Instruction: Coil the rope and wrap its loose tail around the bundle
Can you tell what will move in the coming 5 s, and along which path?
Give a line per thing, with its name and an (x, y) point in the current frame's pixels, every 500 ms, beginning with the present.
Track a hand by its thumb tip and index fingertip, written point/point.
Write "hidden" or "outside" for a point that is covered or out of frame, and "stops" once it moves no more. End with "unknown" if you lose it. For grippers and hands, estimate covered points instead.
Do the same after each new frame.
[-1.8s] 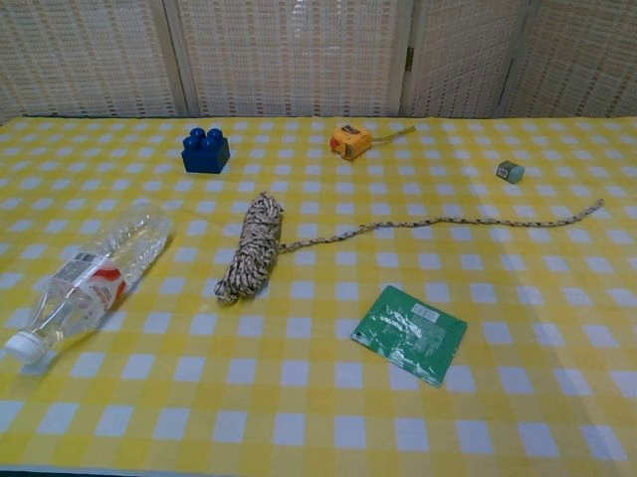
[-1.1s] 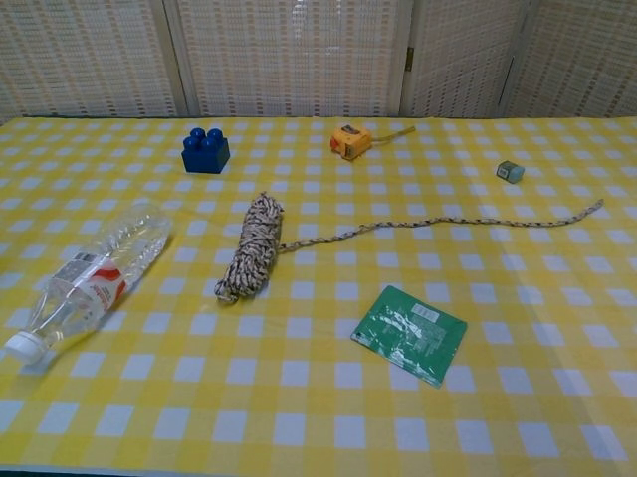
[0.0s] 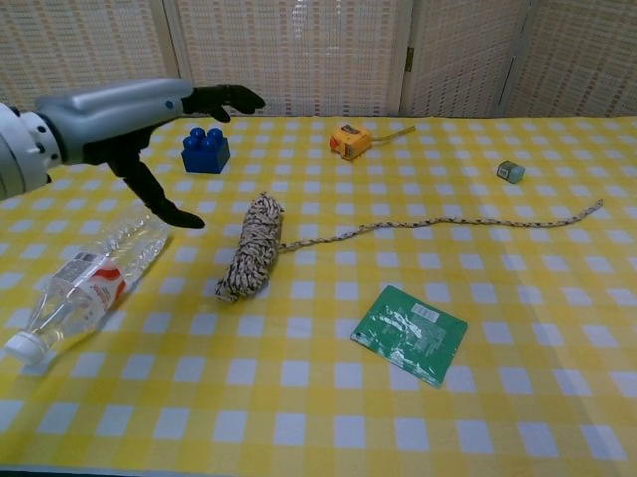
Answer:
speckled rope bundle: (263, 246) (263, 246) (263, 246) (252, 235) (245, 227) (252, 229) (257, 230) (261, 212) (267, 199) stops
left robot hand: (203, 225)/(264, 104) (273, 267)/(315, 164) (274, 277)/(301, 185) (244, 264)/(264, 199) (224, 256)/(237, 212) (236, 253)/(246, 216) (243, 247)/(251, 217) (252, 226)/(257, 196) (259, 213)/(264, 180) stops
right robot hand: outside outside outside outside outside outside outside outside (585, 176)/(558, 154) (532, 201)/(512, 185) (506, 221)/(491, 210)

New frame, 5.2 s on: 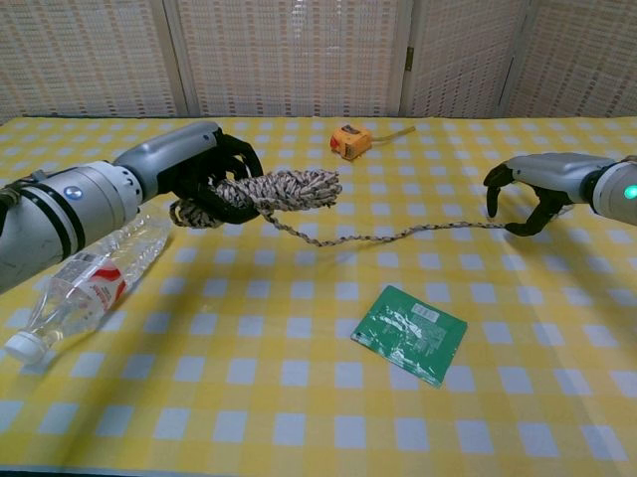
speckled rope bundle: (264, 198) (261, 199) (261, 199) (265, 184) (307, 172) (328, 196) (317, 190) (298, 163) (268, 121) (241, 48) (261, 38)
left robot hand: (256, 212)/(261, 179) (253, 213)/(257, 180) (253, 213)/(257, 180) (258, 197)/(260, 163) (298, 187)/(303, 148) (322, 214)/(330, 178) (319, 208)/(320, 175) (306, 178)/(298, 148) (271, 129)/(252, 107) (244, 45)/(214, 27) (275, 21)/(239, 3)
right robot hand: (506, 227)/(492, 216) (505, 230)/(498, 223) (503, 229)/(501, 223) (501, 224)/(499, 218) (440, 166)/(439, 159) (369, 77)/(372, 69) (357, 14)/(361, 6) (331, 22)/(333, 13) (389, 91)/(390, 83) (419, 156)/(421, 148) (389, 130)/(391, 123)

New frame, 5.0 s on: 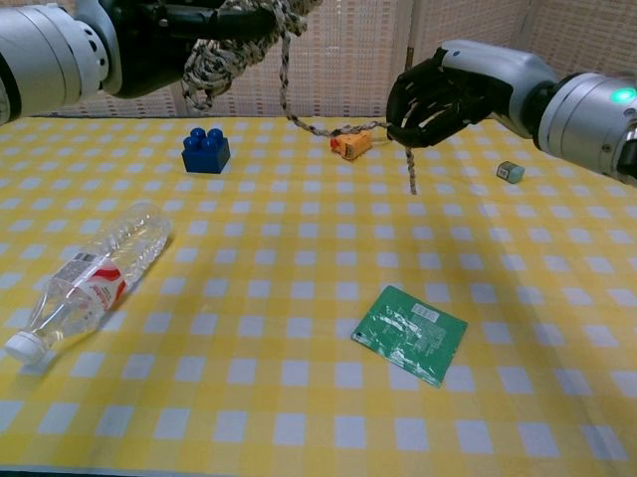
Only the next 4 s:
speckled rope bundle: (261, 38) (318, 72) (311, 142) (276, 155) (267, 118) (259, 75) (252, 54) (234, 58) (222, 62)
left robot hand: (275, 21)/(239, 3) (309, 91)/(300, 42) (303, 162)/(309, 112) (276, 173)/(277, 137) (270, 132)/(258, 99) (263, 83)/(242, 51) (259, 56)/(235, 23) (238, 64)/(217, 27) (224, 69)/(206, 33)
right robot hand: (389, 130)/(391, 123) (371, 79)/(371, 70) (355, 59)/(358, 52) (347, 56)/(351, 48) (338, 79)/(342, 70) (344, 97)/(348, 89) (364, 107)/(351, 23) (571, 101)/(544, 26) outside

